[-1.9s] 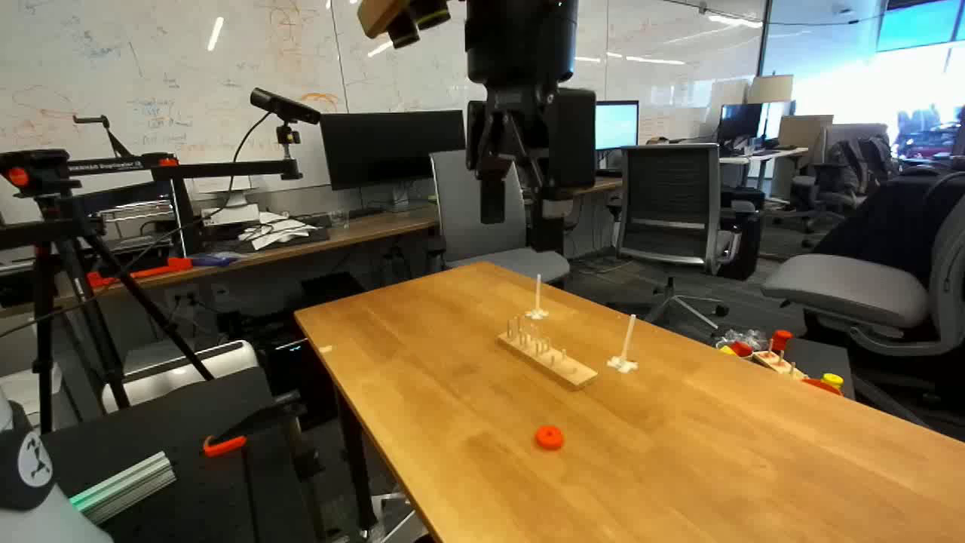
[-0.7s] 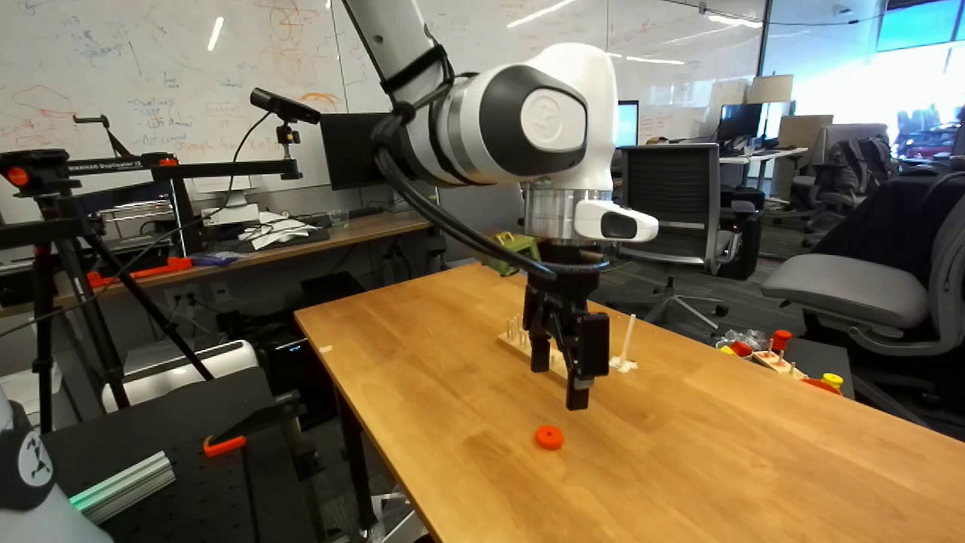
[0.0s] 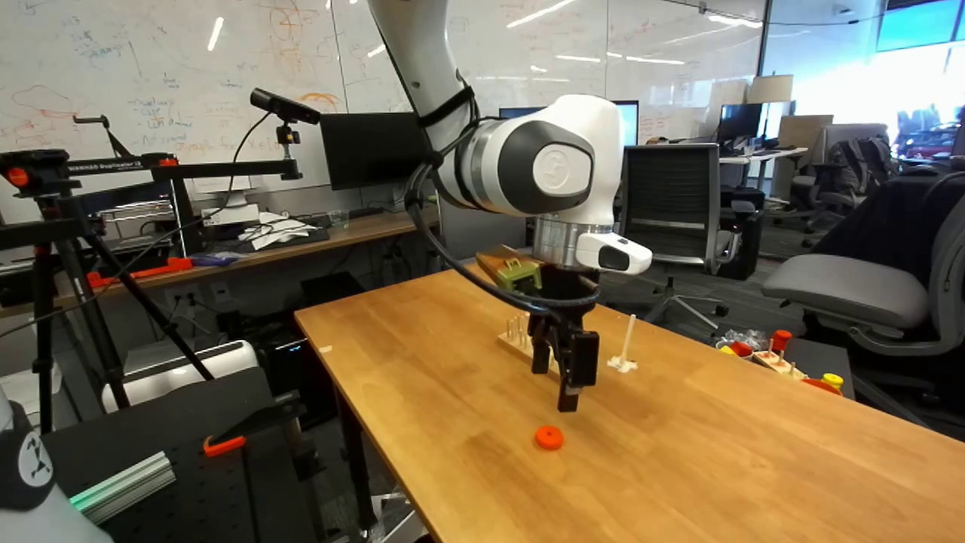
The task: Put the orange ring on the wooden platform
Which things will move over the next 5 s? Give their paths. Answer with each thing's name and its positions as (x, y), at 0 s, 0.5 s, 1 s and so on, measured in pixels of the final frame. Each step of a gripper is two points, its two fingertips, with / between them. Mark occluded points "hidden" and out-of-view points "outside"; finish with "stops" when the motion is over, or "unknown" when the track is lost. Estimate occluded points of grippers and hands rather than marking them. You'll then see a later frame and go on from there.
orange ring: (549, 437) (549, 437) (549, 437) (549, 437) (549, 437) (549, 437) (549, 432) (551, 414) (553, 388) (555, 359) (555, 348)
gripper: (567, 409)/(540, 375) (550, 425)/(525, 390) (564, 444)/(538, 405) (552, 443)/(537, 401) (541, 448)/(529, 405) (554, 468)/(541, 422) (556, 451)/(549, 428) (559, 438)/(552, 418) (559, 397)/(551, 380) (561, 366)/(553, 352) (562, 356)/(554, 342)

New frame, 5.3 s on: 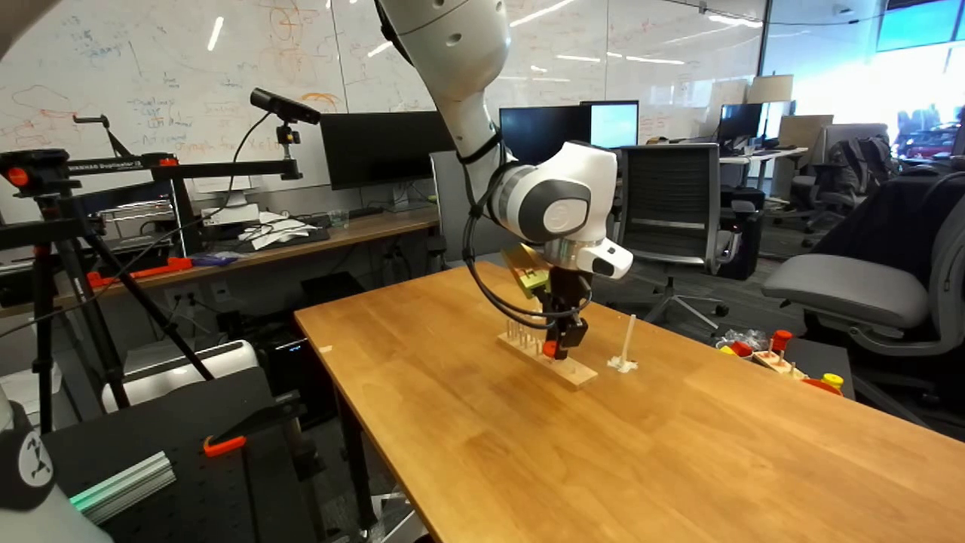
gripper: (560, 357)/(551, 344) (555, 357)/(548, 343) (561, 363)/(554, 348) (562, 364)/(554, 349) (559, 361)/(551, 347) (554, 358)/(546, 344) (551, 355)/(543, 341) (550, 355)/(543, 341) (550, 367)/(543, 354) (551, 372)/(540, 351) (572, 330)/(554, 303)

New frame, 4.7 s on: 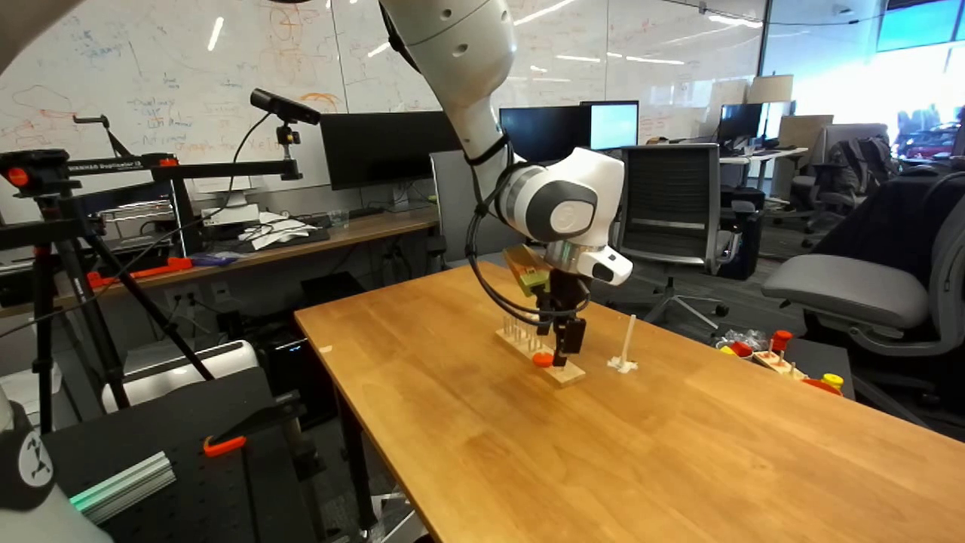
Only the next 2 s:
gripper: (557, 365)/(542, 337) (582, 293)/(559, 270) (578, 244)/(550, 231) (576, 226)/(545, 219) (571, 224)/(540, 218)

